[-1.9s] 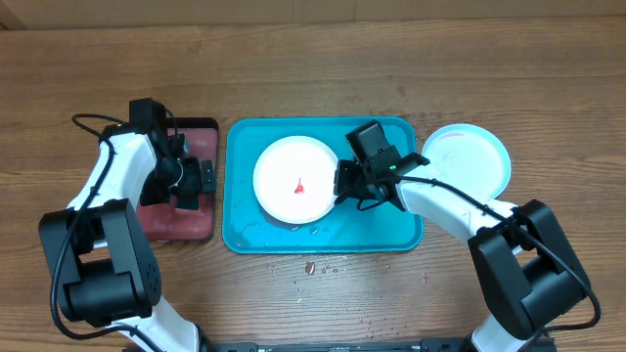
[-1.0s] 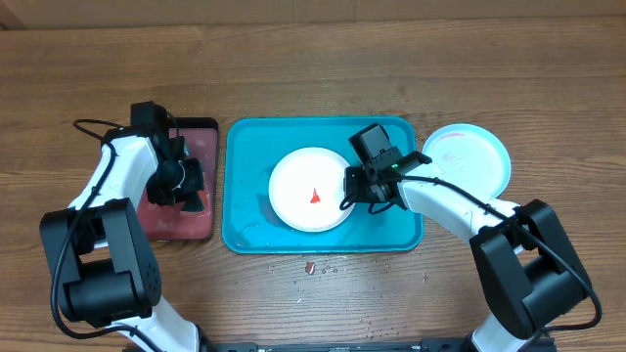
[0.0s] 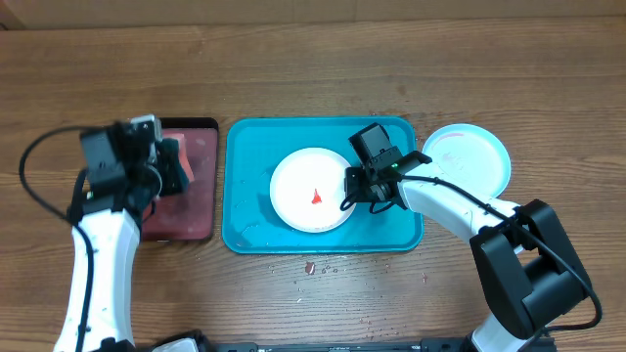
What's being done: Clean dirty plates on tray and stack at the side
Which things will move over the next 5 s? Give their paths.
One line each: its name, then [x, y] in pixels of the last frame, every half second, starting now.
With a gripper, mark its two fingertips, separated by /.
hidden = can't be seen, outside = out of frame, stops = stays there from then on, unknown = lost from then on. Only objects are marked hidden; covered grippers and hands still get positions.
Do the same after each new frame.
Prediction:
white plate with red stain: [312, 190] [312, 190] [312, 190] [313, 191] [314, 192] [315, 194] [315, 194] [315, 194] [315, 195] [320, 169] [325, 143]
pink and green sponge: [177, 160] [164, 175] [166, 175] [207, 176] [247, 177] [288, 178] [264, 176] [241, 173] [217, 171] [206, 174] [196, 178]
robot's left gripper: [173, 168]/[174, 168] [165, 182]/[165, 182] [166, 182]/[166, 182] [250, 172]/[250, 172] [323, 186]/[323, 185] [285, 183]/[285, 183] [328, 190]/[328, 190] [280, 179]/[280, 178] [210, 176]/[211, 176] [180, 179]/[181, 179] [169, 187]/[196, 183]
robot's right gripper: [362, 190]/[362, 190] [362, 189]/[363, 189] [363, 189]/[363, 189] [364, 191]/[364, 191] [364, 192]/[364, 192] [364, 192]/[364, 192] [365, 192]/[365, 192] [364, 193]/[366, 192] [364, 193]/[367, 193] [364, 176]/[364, 176] [382, 127]/[382, 127]

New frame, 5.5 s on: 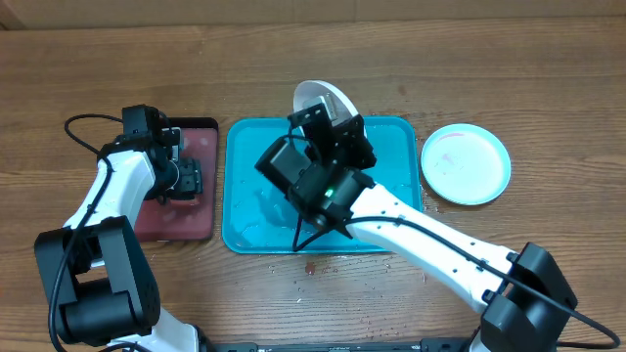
white plate with red stain: [330, 117] [366, 115] [415, 120] [455, 128] [460, 145] [466, 162] stops
robot's left gripper: [167, 188]/[198, 183] [166, 188]/[199, 183] [166, 189]/[199, 184] [166, 189]/[200, 184] [157, 185]/[202, 174] [159, 210]/[203, 195] [161, 211]/[211, 207] [160, 214]/[212, 211] stops
robot's right gripper: [362, 122]/[362, 122] [365, 116]/[365, 116] [416, 132]/[416, 132] [504, 174]/[504, 174] [481, 176]/[506, 199] [422, 159]/[459, 171] [417, 161]/[470, 163] [433, 173]/[489, 175] [431, 153]/[488, 151] [465, 183]/[525, 178] [442, 200]/[495, 194]

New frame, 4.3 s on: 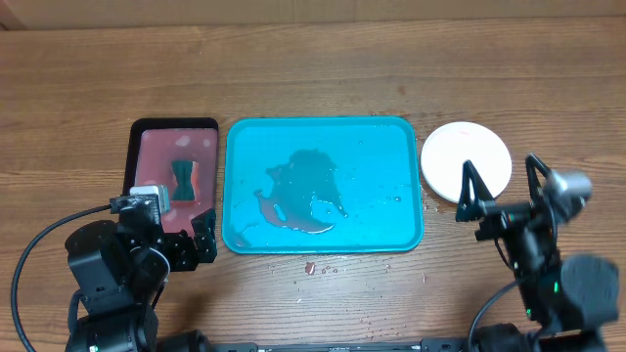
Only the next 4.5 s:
robot's left gripper: [161, 215]/[213, 212] [161, 215]/[213, 212] [161, 215]/[213, 212] [161, 215]/[213, 212] [160, 218]/[212, 214] [171, 193]/[227, 203] [167, 205]/[219, 207] stops
robot's right gripper: [461, 164]/[523, 158] [453, 191]/[509, 186] [440, 202]/[492, 194] stops

